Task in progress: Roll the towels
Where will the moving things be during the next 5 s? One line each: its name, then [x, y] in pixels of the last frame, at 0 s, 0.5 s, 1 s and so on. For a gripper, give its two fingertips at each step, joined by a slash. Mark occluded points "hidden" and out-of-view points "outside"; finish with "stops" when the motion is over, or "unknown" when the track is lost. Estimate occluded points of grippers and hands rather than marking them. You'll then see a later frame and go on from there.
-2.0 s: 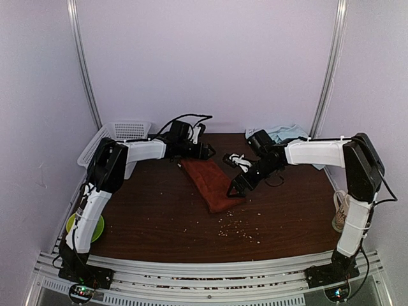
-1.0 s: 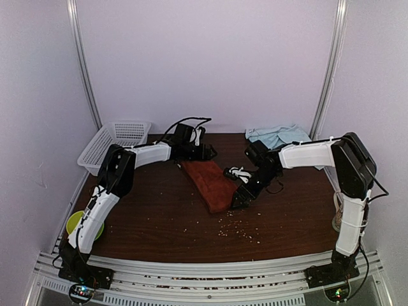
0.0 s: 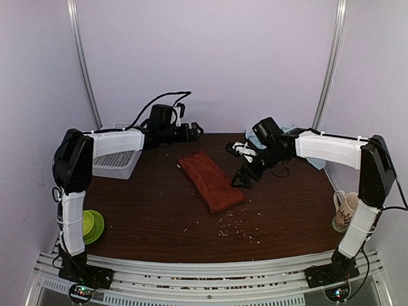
robot's left gripper: [184, 134]/[202, 132] [175, 161]/[194, 158] [183, 163]/[200, 160] [201, 156]/[216, 152] [178, 132]/[196, 138] [203, 178]/[211, 202] [201, 190]/[202, 214] [204, 197]/[203, 210] [204, 203]/[204, 204] [206, 209]/[206, 209] [203, 212]/[203, 212]
robot's right gripper: [232, 185]/[242, 169] [234, 181]/[247, 166] [236, 182]/[250, 167] [238, 181]/[251, 164] [244, 181]/[253, 158] [245, 195]/[248, 169] [246, 202]/[247, 177] [246, 197]/[248, 171] [248, 199]/[250, 173] [254, 219]/[248, 193] [243, 225]/[236, 203]

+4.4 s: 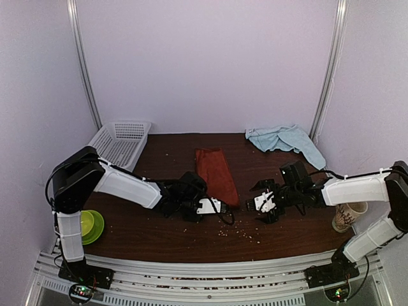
red towel: [216, 180] [215, 182] [214, 183] [213, 185] [213, 186] [213, 187] [214, 187] [216, 189] stops
robot's left gripper: [206, 208]/[206, 208] [204, 211]/[204, 212] [201, 212]/[201, 212] [200, 213]/[200, 213] [196, 198]/[197, 216] [197, 204]/[198, 224] [198, 201]/[199, 219] [202, 211]/[202, 219] [202, 218]/[202, 218] [202, 215]/[202, 215] [202, 212]/[202, 213]
robot's right gripper: [254, 218]/[250, 191] [244, 225]/[238, 202] [233, 219]/[230, 201] [232, 213]/[231, 207] [231, 213]/[231, 213] [232, 211]/[232, 211] [235, 210]/[235, 210] [237, 215]/[237, 215] stops

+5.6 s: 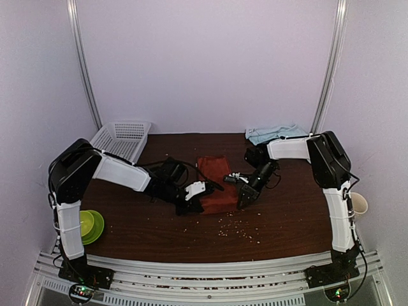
robot's left gripper: [202, 210]/[202, 210] [203, 209]/[203, 209] [203, 209]/[203, 209] [203, 208]/[203, 208] [202, 208]/[202, 208] [202, 207]/[202, 208] [190, 199]/[194, 211] [203, 202]/[204, 220] [206, 203]/[204, 217] [205, 205]/[204, 212] [205, 207]/[205, 207]
robot's right gripper: [239, 208]/[240, 208] [241, 199]/[243, 196] [241, 196]/[240, 192] [233, 213]/[232, 210] [229, 212]/[228, 209] [227, 211]/[228, 209] [228, 208]/[229, 208] [229, 208]/[230, 207] [228, 204]/[228, 203] [225, 203]/[226, 202] [225, 201]/[226, 201]

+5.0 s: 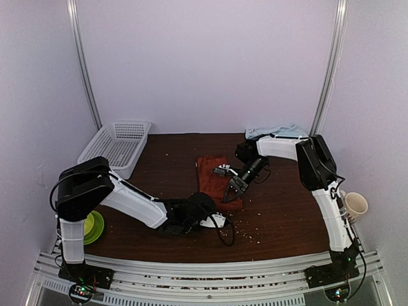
red towel: [217, 185] [218, 184] [218, 183] [217, 183] [216, 183] [215, 183] [213, 183] [213, 182] [216, 185] [219, 192] [221, 194]
robot's left gripper: [205, 207]/[205, 207] [206, 207]/[206, 207] [204, 208]/[204, 208] [206, 204]/[206, 204] [203, 206]/[203, 206] [200, 201]/[202, 210] [192, 187]/[196, 209] [195, 190]/[197, 212] [200, 197]/[200, 216] [201, 201]/[200, 216] [204, 209]/[203, 215]
robot's right gripper: [225, 201]/[226, 201] [249, 178]/[249, 168] [261, 215]/[259, 186] [240, 222]/[236, 202] [232, 210]/[231, 199] [228, 205]/[228, 205] [225, 204]/[225, 203] [225, 205]/[225, 205] [232, 208]/[232, 208] [233, 219]/[233, 219] [234, 218]/[234, 218]

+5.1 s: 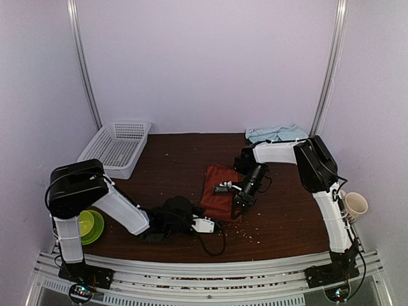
red towel: [221, 194] [225, 193] [227, 189] [228, 188] [228, 187] [228, 188] [223, 186] [222, 185] [221, 184] [222, 186] [224, 188]
robot's left gripper: [204, 209]/[204, 215] [210, 212]/[210, 213] [213, 208]/[213, 209] [217, 208]/[217, 209] [216, 209]/[216, 210] [216, 209]/[216, 210] [208, 208]/[207, 216] [186, 196]/[188, 215] [198, 199]/[198, 216] [206, 198]/[205, 212] [208, 201]/[207, 212]
robot's right gripper: [234, 218]/[234, 218] [241, 209]/[239, 206] [258, 200]/[256, 190] [252, 214]/[248, 194] [237, 215]/[235, 200] [239, 211]/[238, 201] [232, 204]/[232, 202] [230, 206]/[230, 204] [226, 205]/[226, 203] [229, 211]/[229, 210] [231, 214]/[231, 213]

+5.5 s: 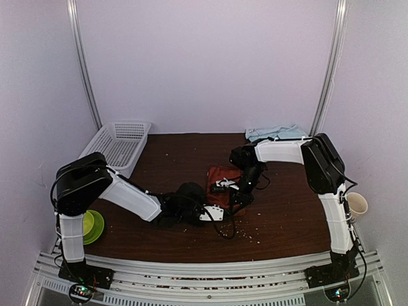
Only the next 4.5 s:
robot's left gripper: [211, 207]/[211, 208] [213, 208]/[213, 209] [216, 207]/[216, 207] [218, 206]/[218, 207] [217, 206]/[217, 207] [217, 206]/[217, 207] [197, 194]/[200, 207] [170, 154]/[186, 177] [163, 153]/[182, 174] [160, 151]/[182, 171]
robot's right gripper: [232, 215]/[231, 213] [242, 206]/[240, 197] [262, 211]/[259, 190] [245, 219]/[241, 198] [237, 210]/[236, 195] [237, 203]/[237, 202] [236, 204]/[236, 203] [236, 204]/[235, 202] [234, 204]/[234, 202] [233, 209]/[233, 207]

